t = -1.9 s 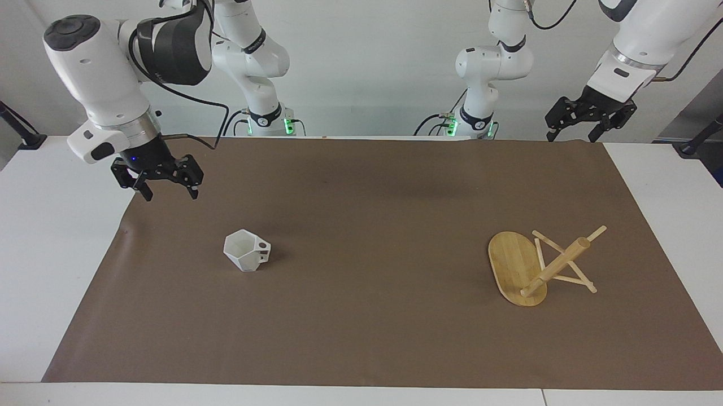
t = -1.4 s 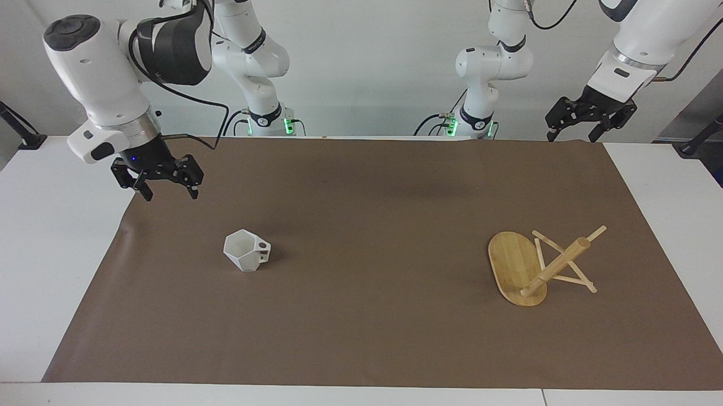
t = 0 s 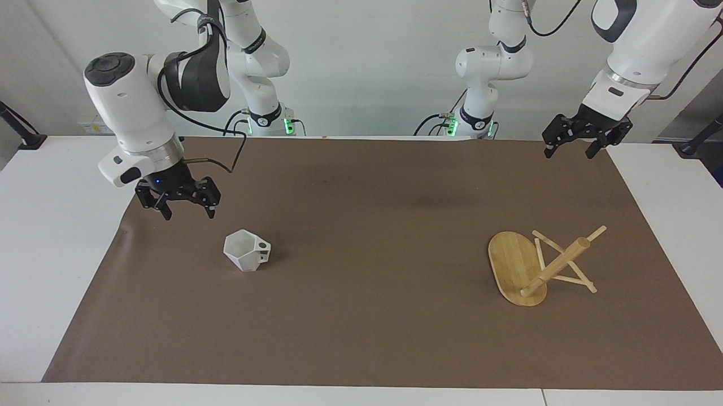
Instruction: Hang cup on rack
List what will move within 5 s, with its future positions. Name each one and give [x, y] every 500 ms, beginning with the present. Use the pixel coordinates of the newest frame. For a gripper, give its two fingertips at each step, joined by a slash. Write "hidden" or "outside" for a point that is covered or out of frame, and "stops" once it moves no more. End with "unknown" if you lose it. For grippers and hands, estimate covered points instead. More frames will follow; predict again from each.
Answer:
robot's right gripper: [171, 218]/[211, 216] [181, 228]/[220, 226] [187, 236]/[224, 234] [196, 240]/[231, 238] [196, 240]/[232, 238] [203, 243]/[237, 242] [206, 251]/[240, 250] [211, 253]/[238, 253] [218, 254]/[234, 254] [226, 255]/[229, 255] [228, 255]/[230, 255]

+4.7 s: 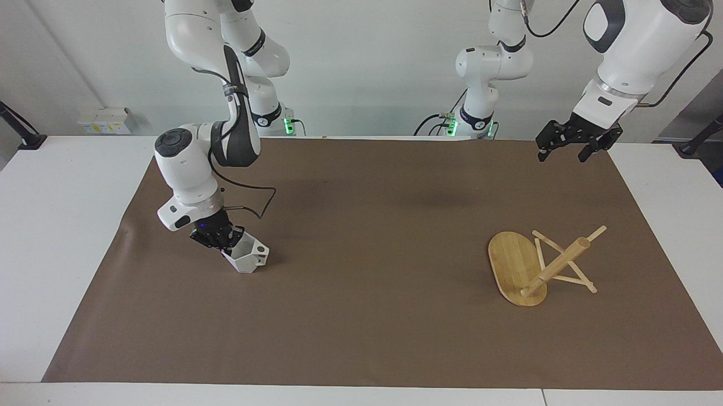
white hexagonal cup: [245, 251] [244, 249] [245, 240] [244, 224] [253, 212] [275, 202] [323, 184] [381, 165] [416, 162] [443, 158] [457, 152]
robot's left gripper: [543, 158]/[581, 158] [542, 158]/[580, 158] [542, 158]/[580, 158] [541, 158]/[579, 158] [540, 158]/[578, 158] [535, 161]/[572, 159] [526, 167]/[562, 164] [515, 168]/[541, 160] [508, 172]/[514, 151] [498, 185]/[495, 153] [489, 188]/[486, 153]
robot's right gripper: [227, 255]/[229, 255] [227, 253]/[229, 253] [225, 242]/[227, 242] [223, 227]/[225, 226] [236, 215]/[238, 214] [270, 203]/[271, 203] [321, 186]/[322, 185] [363, 173]/[364, 173] [397, 168]/[399, 167] [422, 164]/[423, 164] [435, 157]/[437, 156]

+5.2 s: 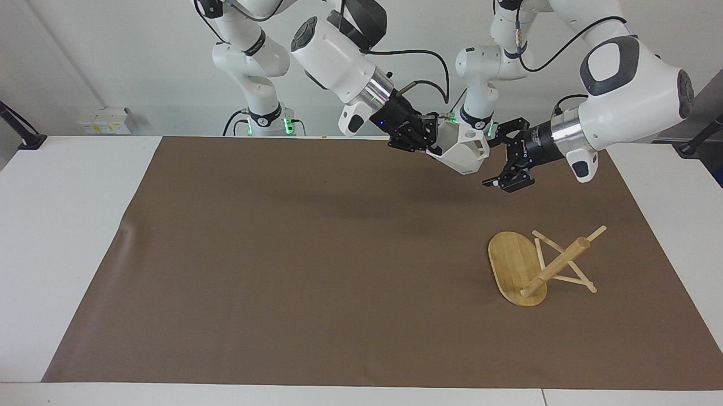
white hexagonal cup: [461, 149] [470, 145] [473, 143] [474, 142] [476, 140] [477, 138] [480, 139] [484, 143] [488, 161] [491, 179] [494, 200]
robot's left gripper: [484, 182]/[483, 147] [482, 174]/[482, 140] [484, 167]/[483, 133] [484, 167]/[483, 133] [482, 165]/[481, 141] [485, 162]/[483, 138] [490, 160]/[487, 137] [496, 165]/[491, 141] [504, 181]/[493, 158] [510, 200]/[494, 179] [512, 213]/[491, 195]
robot's right gripper: [440, 154]/[442, 154] [448, 153]/[450, 152] [451, 150]/[453, 149] [451, 150]/[453, 149] [452, 149]/[454, 148] [454, 146]/[456, 145] [446, 151]/[461, 144] [431, 156]/[462, 143] [417, 168]/[448, 156] [360, 194]/[393, 182] [265, 213]/[302, 205]

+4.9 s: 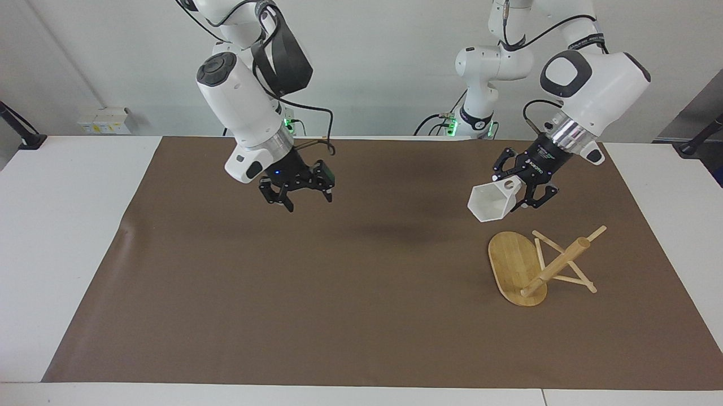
white hexagonal cup: [494, 200] [494, 203] [494, 226] [504, 241] [518, 248] [527, 252] [533, 257] [538, 260] stops
robot's left gripper: [512, 212]/[492, 193] [512, 227]/[489, 210] [513, 238]/[489, 223] [519, 246]/[494, 232] [528, 247]/[503, 235] [534, 251]/[508, 240] [536, 254]/[511, 246] [537, 256]/[513, 249] stops
robot's right gripper: [278, 211]/[314, 203] [205, 217]/[243, 213] [186, 208]/[225, 207] [171, 197]/[211, 197] [162, 190]/[203, 190] [149, 183]/[190, 186] [140, 181]/[180, 185] stops

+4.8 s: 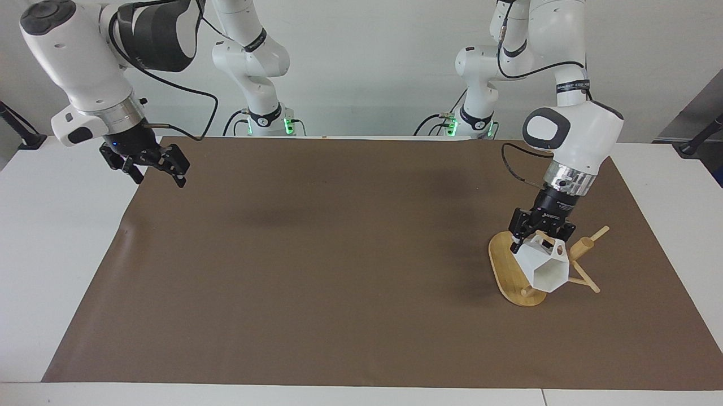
robot's left gripper: [539, 257]/[516, 252] [549, 255]/[517, 248] [549, 249]/[516, 239] [553, 236]/[518, 222] [559, 222]/[528, 198] [552, 213]/[531, 185] [550, 206]/[544, 180] [553, 193]/[567, 174] [560, 168]/[595, 163] [563, 153]/[601, 151] [565, 148]/[605, 146]

